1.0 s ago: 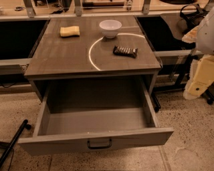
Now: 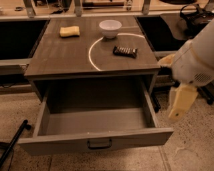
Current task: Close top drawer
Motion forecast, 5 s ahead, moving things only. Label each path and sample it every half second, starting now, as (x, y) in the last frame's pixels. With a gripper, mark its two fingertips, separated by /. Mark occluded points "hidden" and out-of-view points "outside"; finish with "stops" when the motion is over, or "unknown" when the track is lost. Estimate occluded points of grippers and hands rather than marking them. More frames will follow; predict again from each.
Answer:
gray top drawer with black handle: (96, 115) (96, 115) (96, 115) (96, 115) (96, 115) (96, 114) (96, 113) (96, 111) (96, 110) (95, 107) (95, 104)
robot gripper with yellow fingers: (158, 63)/(171, 121) (151, 81)/(162, 129) (144, 99)/(153, 137) (140, 119)/(146, 143) (140, 143)/(143, 148) (140, 144)/(142, 149) (139, 145)/(141, 150) (138, 145)/(140, 150) (136, 142)/(138, 147) (135, 136)/(137, 140) (135, 129)/(137, 133)

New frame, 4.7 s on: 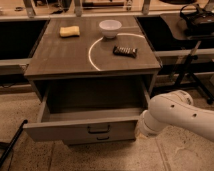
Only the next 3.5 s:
gray top drawer with black handle: (95, 106) (95, 103) (95, 99) (95, 95) (94, 93) (94, 89) (94, 87) (94, 86)
robot gripper with yellow fingers: (135, 133)/(137, 137) (135, 127)/(137, 131) (134, 122)/(136, 126) (133, 117)/(135, 121) (131, 110)/(133, 114) (129, 105)/(131, 108) (129, 102)/(130, 106) (129, 101)/(130, 105)

